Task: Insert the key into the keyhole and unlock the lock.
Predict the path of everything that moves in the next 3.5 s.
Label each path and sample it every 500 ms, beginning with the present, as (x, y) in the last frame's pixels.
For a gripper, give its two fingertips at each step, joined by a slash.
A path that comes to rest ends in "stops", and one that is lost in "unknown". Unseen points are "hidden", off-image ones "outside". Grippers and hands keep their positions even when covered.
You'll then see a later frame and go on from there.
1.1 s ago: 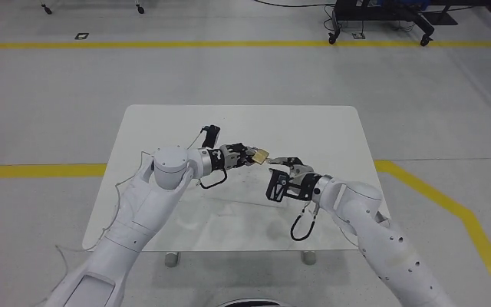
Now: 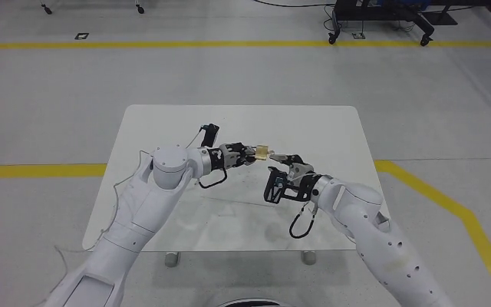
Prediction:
brass padlock: (259, 152) (259, 157) (257, 158) (255, 157) (255, 158) (255, 158) (245, 162) (233, 169)
small metal key: (272, 153) (269, 160) (266, 166) (265, 164) (265, 164) (264, 165) (252, 171) (239, 177)
robot's left gripper: (256, 151)/(256, 151) (256, 155)/(257, 155) (256, 155)/(256, 155) (254, 154)/(254, 154) (254, 155)/(254, 155) (252, 151)/(252, 151) (245, 154)/(245, 154) (227, 167)/(234, 163)
robot's right gripper: (268, 169)/(273, 153) (267, 164)/(268, 159) (265, 166)/(265, 166) (268, 171)/(272, 157) (262, 169)/(263, 165) (265, 165)/(265, 165) (274, 167)/(287, 144) (280, 175)/(306, 134)

